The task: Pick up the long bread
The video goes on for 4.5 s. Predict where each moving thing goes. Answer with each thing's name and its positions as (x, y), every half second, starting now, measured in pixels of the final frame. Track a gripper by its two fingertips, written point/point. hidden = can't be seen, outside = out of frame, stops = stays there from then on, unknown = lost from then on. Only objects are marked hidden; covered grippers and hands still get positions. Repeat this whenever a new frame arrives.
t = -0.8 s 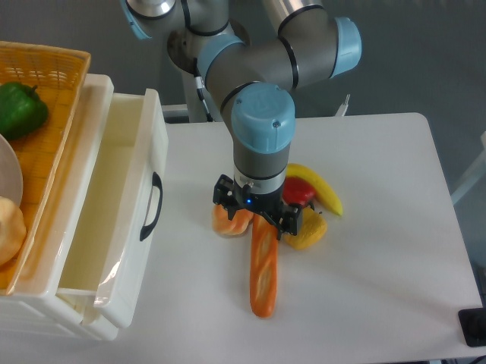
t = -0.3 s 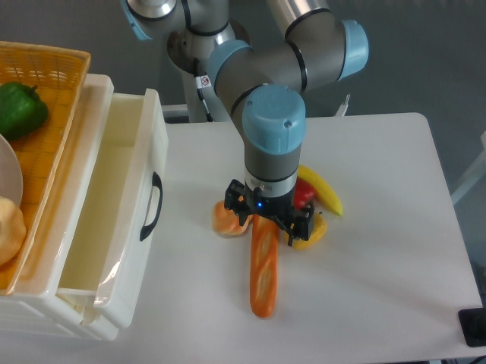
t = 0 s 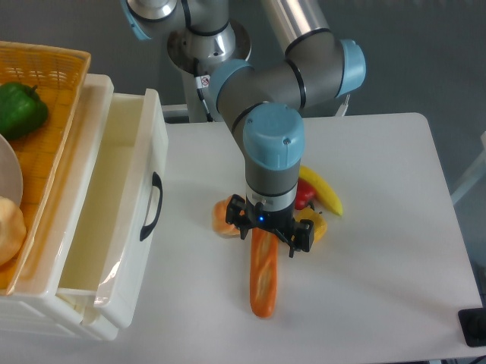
long baguette bread: (263, 259) (263, 259) (263, 259) (263, 259) (263, 259) (263, 259) (263, 259) (265, 259) (270, 257) (273, 248)
gripper: (290, 252)/(246, 234) (296, 267)/(253, 252) (295, 267)/(255, 252) (288, 264)/(251, 249) (283, 257)/(246, 244) (284, 259)/(247, 247) (281, 259)/(249, 249) (266, 257)/(266, 257) (273, 258)/(273, 258) (277, 251)/(277, 251)

